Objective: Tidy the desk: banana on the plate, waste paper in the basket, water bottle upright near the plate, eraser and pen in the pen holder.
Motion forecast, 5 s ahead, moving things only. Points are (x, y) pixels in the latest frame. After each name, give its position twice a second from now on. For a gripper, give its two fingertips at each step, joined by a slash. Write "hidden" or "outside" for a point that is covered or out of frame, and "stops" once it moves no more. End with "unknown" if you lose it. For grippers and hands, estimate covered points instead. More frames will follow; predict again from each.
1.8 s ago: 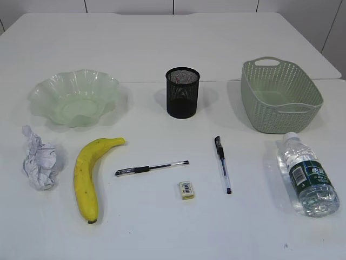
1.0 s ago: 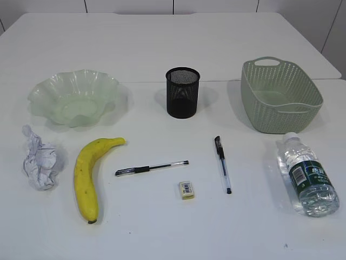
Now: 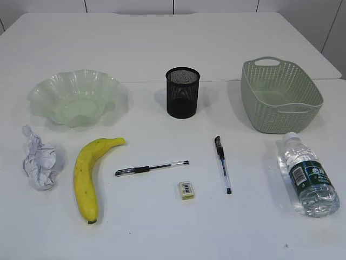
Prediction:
robot's left gripper: outside outside outside outside outside (39, 109)/(75, 103) (75, 148)/(109, 143) (77, 158)/(109, 153) (75, 166)/(106, 162) (72, 162)/(103, 160) (70, 162)/(101, 159)

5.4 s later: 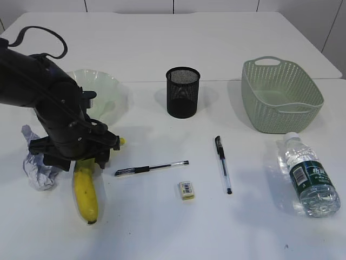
yellow banana: (88, 173) (88, 173) (88, 174) (88, 171) (83, 151) (76, 121) (59, 54) (58, 48) (69, 66) (73, 79) (75, 89)
robot's left gripper: (73, 166)/(103, 163) (76, 168)/(105, 166) (80, 168)/(100, 166) (81, 169)/(95, 168) (75, 157)/(89, 155) (73, 117)/(88, 116) (47, 50)/(61, 46) (43, 47)/(56, 40) (62, 67)/(72, 60) (61, 81)/(71, 74) (63, 90)/(73, 83)

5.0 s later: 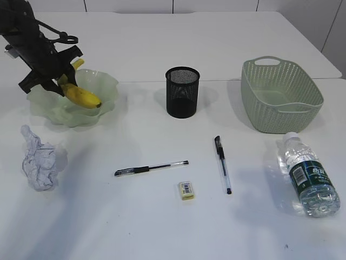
robot's left gripper: (64, 90)/(73, 83) (63, 91)/(73, 84) (62, 95)/(74, 86) (49, 71)/(63, 63) (14, 46)/(34, 42) outside/(14, 62) outside/(9, 128) (7, 135)/(36, 131) (21, 148)/(48, 145) (25, 148)/(46, 146) (20, 147)/(34, 145)

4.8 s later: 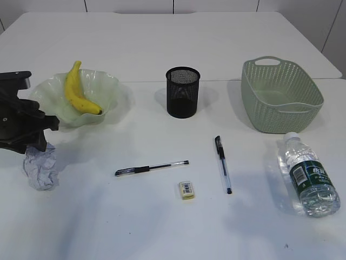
crumpled white paper: (39, 161) (39, 161) (35, 162) (29, 169) (14, 162) (21, 137) (46, 110) (83, 98) (113, 95) (131, 94) (132, 94)
robot's left gripper: (25, 148)/(41, 146) (19, 147)/(33, 145) (24, 147)/(27, 146) (22, 154)/(22, 154) (8, 143)/(8, 143) (13, 119)/(13, 119) (29, 87)/(29, 87) (64, 71)/(64, 71) (116, 73)/(116, 73) (120, 70)/(120, 70) (120, 70)/(120, 70)
robot's right gripper: outside outside outside outside outside outside outside (311, 131)/(340, 136) (275, 123)/(301, 129) (267, 115)/(292, 122) (236, 110)/(259, 116)

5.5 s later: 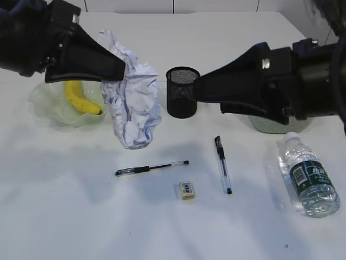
crumpled white paper: (132, 94) (132, 94) (132, 94) (133, 93) (130, 93) (128, 93) (127, 92) (127, 92) (126, 92) (121, 92) (121, 92)
robot's left gripper: (120, 70)/(120, 70) (121, 70)/(121, 70) (121, 70)/(121, 70) (122, 69)/(122, 69) (122, 68)/(122, 68) (122, 68)/(122, 68) (123, 68)/(123, 68) (123, 67)/(123, 67) (123, 67)/(123, 67) (115, 67)/(130, 58) (108, 70)/(134, 57)
robot's right gripper: (198, 93)/(220, 103) (172, 82)/(194, 91) (150, 91)/(174, 99) (146, 87)/(170, 97) (130, 90)/(154, 99) (139, 96)/(146, 98) (141, 99)/(141, 99) (139, 98)/(139, 98) (136, 97)/(136, 97) stops

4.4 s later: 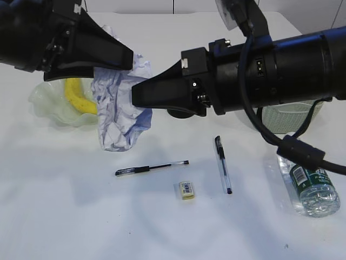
crumpled white paper: (121, 92) (121, 92) (120, 91) (120, 91) (120, 91) (121, 91) (122, 93) (127, 91) (147, 87) (173, 84) (199, 82)
robot's left gripper: (116, 67)/(130, 58) (109, 69)/(134, 56) (82, 59)/(110, 58) (47, 43)/(78, 48) outside/(25, 28) outside outside outside stops
robot's right gripper: (136, 97)/(136, 97) (136, 97)/(136, 97) (136, 97)/(136, 97) (136, 97)/(136, 97) (136, 97)/(136, 97) (136, 97)/(136, 97) (137, 98)/(137, 98) (141, 102)/(141, 102) (150, 103)/(150, 103) (161, 101)/(161, 101) (194, 97)/(194, 97)

